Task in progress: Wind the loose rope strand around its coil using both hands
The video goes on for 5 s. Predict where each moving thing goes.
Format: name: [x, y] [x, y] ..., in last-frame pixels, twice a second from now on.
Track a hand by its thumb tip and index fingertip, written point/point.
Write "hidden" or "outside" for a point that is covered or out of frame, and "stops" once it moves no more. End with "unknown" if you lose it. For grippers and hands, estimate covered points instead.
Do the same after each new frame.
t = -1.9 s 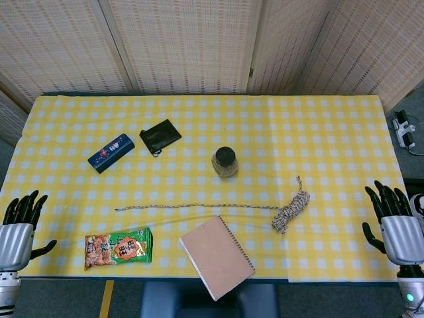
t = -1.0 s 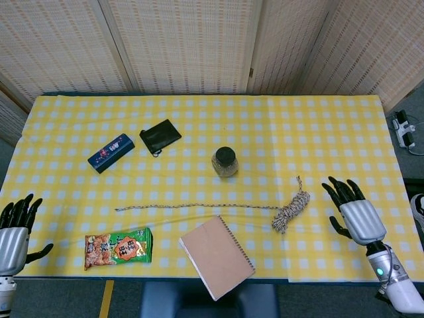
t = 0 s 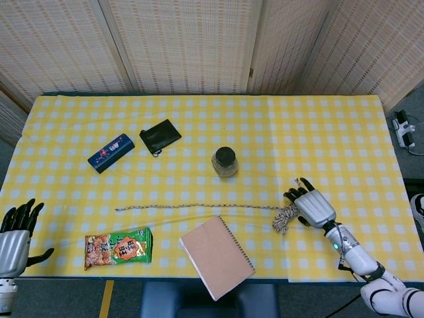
speckled rope coil with loose strand: [268, 209] [268, 210] [266, 209] [258, 205] [251, 202] [248, 200] stops
left robot hand: [54, 249]/[44, 203] [54, 250]/[44, 204] [56, 245]/[48, 203] [84, 220]/[87, 193] [114, 208]/[117, 195] [129, 209]/[131, 199] [137, 209]/[139, 202] [137, 209]/[138, 204] [136, 209]/[138, 205] [137, 208]/[138, 204] [135, 202]/[136, 198]
right robot hand: [299, 217]/[284, 195] [297, 217]/[288, 201] [294, 218]/[288, 204] [287, 212]/[281, 199] [278, 208]/[273, 194] [274, 205]/[269, 192] [271, 204]/[266, 191] stops

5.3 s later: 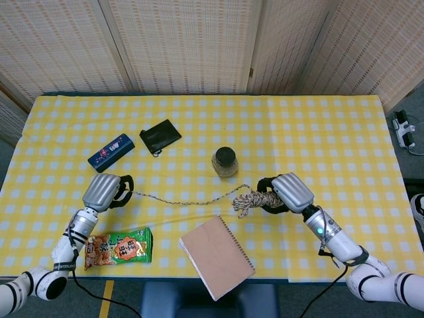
speckled rope coil with loose strand: [241, 199] [213, 209] [193, 209] [187, 189] [195, 171] [204, 165] [206, 167] [199, 184] [190, 200] [182, 210] [185, 196]
left robot hand: [131, 193]/[132, 190] [152, 177]/[153, 174] [178, 186]/[180, 182] [179, 198]/[181, 195] [156, 201]/[157, 198] [128, 195]/[129, 191] [112, 187]/[113, 184] [116, 178]/[117, 174] [144, 175]/[146, 171] [183, 176]/[185, 173] [187, 189]/[189, 184]
right robot hand: [262, 206]/[260, 191] [227, 219]/[222, 203] [199, 217]/[196, 202] [190, 200]/[192, 184] [196, 182]/[204, 165] [207, 172]/[217, 155] [214, 177]/[220, 156] [210, 196]/[211, 174] [200, 213]/[198, 193] [189, 224]/[186, 205] [187, 208]/[189, 190]

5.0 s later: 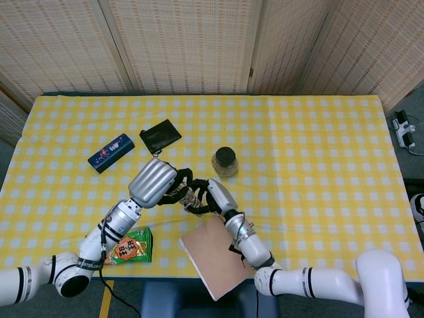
speckled rope coil with loose strand: [185, 196] [201, 173] [209, 166] [212, 168] [201, 184] [188, 202] [180, 212] [179, 207] [182, 185] [186, 173] [190, 176]
left robot hand: [187, 189]/[189, 184] [162, 204]/[164, 200] [141, 202]/[142, 199] [131, 196]/[132, 193] [140, 190]/[141, 186] [153, 184]/[155, 180] [172, 181]/[174, 177] [188, 193]/[191, 188] [195, 210]/[197, 206] [192, 217]/[193, 214] [182, 209]/[183, 205]
right robot hand: [187, 208]/[189, 190] [202, 184]/[211, 165] [212, 175]/[219, 155] [216, 176]/[222, 154] [207, 193]/[210, 172] [196, 212]/[195, 193] [189, 222]/[186, 203] [186, 216]/[184, 198] [190, 198]/[189, 179] [191, 189]/[194, 167] [193, 191]/[196, 167]

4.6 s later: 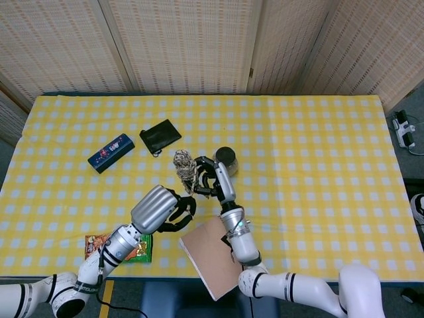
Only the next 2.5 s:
speckled rope coil with loose strand: [187, 172] [191, 177] [192, 193] [195, 198] [197, 202] [198, 199]
left robot hand: [191, 217]/[192, 213] [180, 207]/[181, 203] [168, 200]/[170, 196] [165, 197]/[173, 181] [155, 193]/[165, 166] [121, 186]/[127, 158]
right robot hand: [193, 188]/[195, 166] [193, 191]/[197, 167] [198, 203]/[197, 181] [199, 206]/[197, 185] [201, 207]/[199, 188] [206, 205]/[203, 187]

